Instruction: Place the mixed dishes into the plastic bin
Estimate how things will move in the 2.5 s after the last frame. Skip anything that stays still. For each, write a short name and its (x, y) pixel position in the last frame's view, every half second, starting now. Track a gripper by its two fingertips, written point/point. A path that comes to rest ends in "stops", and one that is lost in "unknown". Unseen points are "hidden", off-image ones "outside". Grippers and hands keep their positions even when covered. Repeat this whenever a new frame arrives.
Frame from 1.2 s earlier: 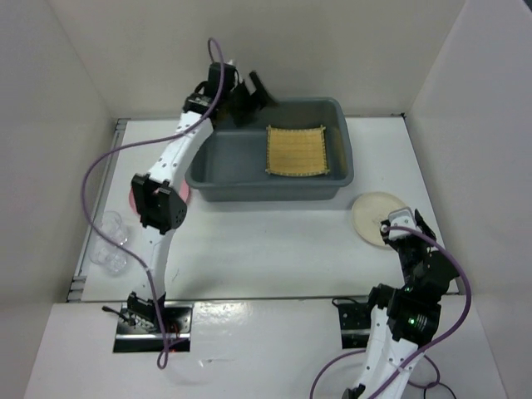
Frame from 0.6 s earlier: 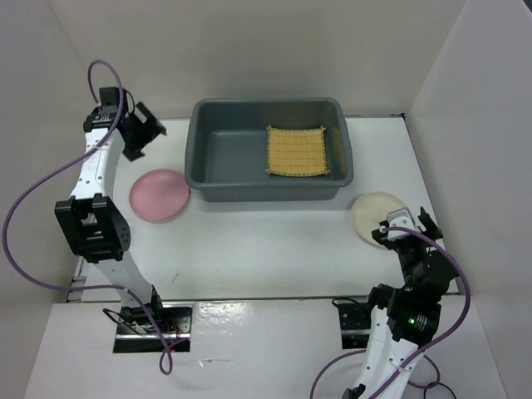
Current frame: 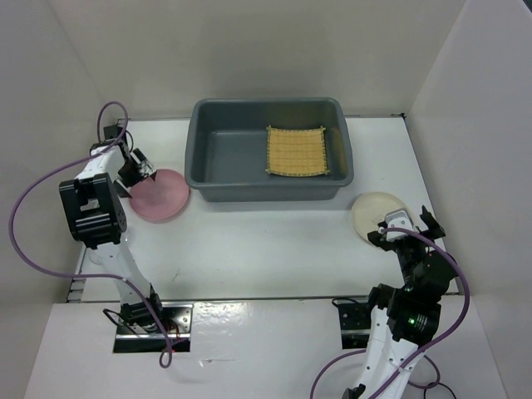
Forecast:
robot's left gripper: (131, 195)/(152, 180) (132, 199)/(153, 184) (138, 197)/(155, 184) (121, 184)/(142, 168) (120, 203)/(142, 188) (130, 202)/(146, 191)

